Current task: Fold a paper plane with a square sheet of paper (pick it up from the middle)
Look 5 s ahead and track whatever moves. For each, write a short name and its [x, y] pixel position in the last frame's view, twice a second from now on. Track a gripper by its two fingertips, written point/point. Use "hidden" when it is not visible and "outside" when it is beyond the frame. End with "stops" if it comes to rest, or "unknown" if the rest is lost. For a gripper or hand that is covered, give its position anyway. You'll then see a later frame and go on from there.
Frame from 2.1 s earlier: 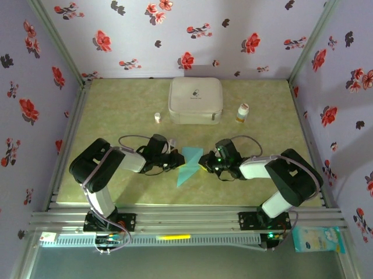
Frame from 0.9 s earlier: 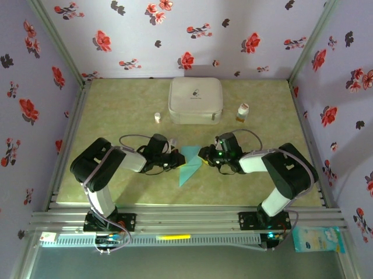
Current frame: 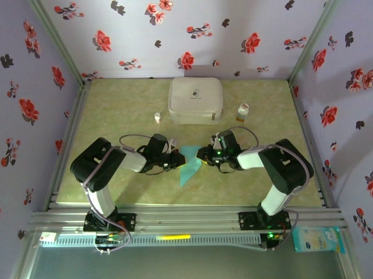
robot's left gripper: [187, 162]/[187, 162] [186, 162]/[187, 161] [188, 155]/[188, 154] [185, 162]/[185, 162] [185, 161]/[185, 161] [180, 156]/[184, 154] [181, 163]/[191, 165] [185, 163]/[194, 170] [183, 165]/[191, 170] [183, 166]/[188, 169] [184, 166]/[187, 168]
robot's right gripper: [197, 156]/[199, 158] [199, 157]/[200, 157] [200, 155]/[200, 155] [197, 154]/[199, 157] [196, 156]/[198, 158] [198, 156]/[198, 156] [200, 153]/[200, 153] stops

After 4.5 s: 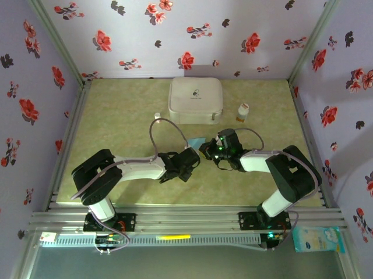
robot's left gripper: [183, 166]/[188, 169] [184, 166]/[187, 168] [182, 166]/[186, 169] [184, 167]/[184, 168] [185, 169]/[186, 170] [190, 170]/[190, 170] stops
robot's right gripper: [199, 150]/[199, 150] [199, 151]/[199, 151] [199, 152]/[199, 152] [199, 152]/[202, 154] [210, 149]/[215, 153] [211, 154]/[216, 158] [204, 155]/[205, 156] [201, 152]/[202, 153] [199, 155]/[200, 156] [197, 153]/[197, 153] [196, 154]/[196, 154]

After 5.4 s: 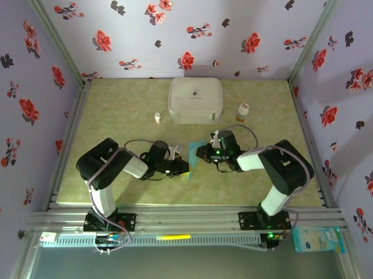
robot's left gripper: [192, 169]/[192, 169] [191, 169]/[191, 169] [191, 169]/[191, 169] [191, 169]/[191, 169] [190, 169]/[191, 169] [189, 171]/[190, 171] [189, 172]/[190, 172] [188, 174]/[188, 174] [187, 176]/[187, 176] [186, 176]/[186, 175] [190, 163]/[191, 163]

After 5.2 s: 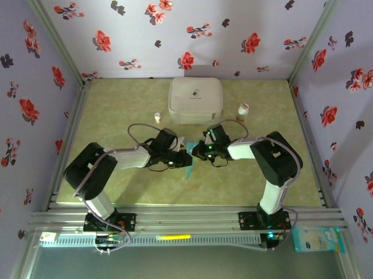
robot's left gripper: [192, 164]/[193, 164] [194, 168]/[195, 168] [192, 174]/[193, 174] [189, 177]/[189, 177] [185, 182]/[185, 182] [188, 168]/[188, 168] [193, 162]/[193, 162] [190, 165]/[190, 165] [188, 170]/[188, 170] stops
robot's right gripper: [193, 155]/[193, 155] [193, 155]/[193, 155] [193, 155]/[193, 155] [193, 155]/[193, 155] [193, 155]/[193, 155] [192, 154]/[192, 154] [192, 154]/[192, 154] [192, 153]/[193, 154] [198, 148]/[199, 149] [189, 155]/[189, 155] [190, 157]/[190, 158]

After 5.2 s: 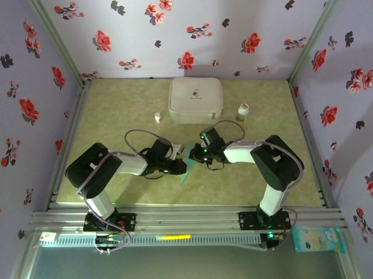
robot's left gripper: [187, 170]/[187, 170] [187, 170]/[187, 170] [187, 170]/[187, 170] [187, 171]/[187, 171] [185, 171]/[185, 171] [195, 164]/[195, 164] [192, 171]/[192, 171] [184, 179]/[184, 179] [177, 187]/[177, 187] [173, 180]/[174, 180] [190, 164]/[190, 164]
robot's right gripper: [191, 156]/[192, 157] [199, 149]/[199, 150] [207, 142]/[208, 143] [195, 152]/[195, 152] [196, 154]/[196, 154] stops

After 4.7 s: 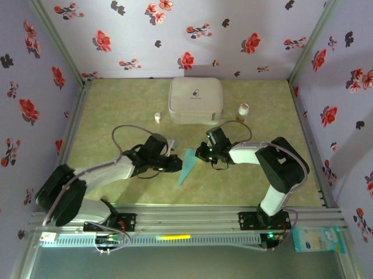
robot's left gripper: [182, 166]/[183, 166] [189, 168]/[189, 168] [190, 168]/[190, 168] [188, 169]/[190, 168] [179, 160]/[182, 160] [181, 168]/[184, 167] [181, 169]/[184, 168] [182, 170]/[186, 169] [185, 170]/[189, 169] [186, 171]/[190, 171] [190, 171]/[190, 171]
robot's right gripper: [197, 155]/[197, 155] [198, 154]/[198, 154] [204, 150]/[205, 150] [209, 144]/[211, 145] [203, 154]/[206, 156] stops

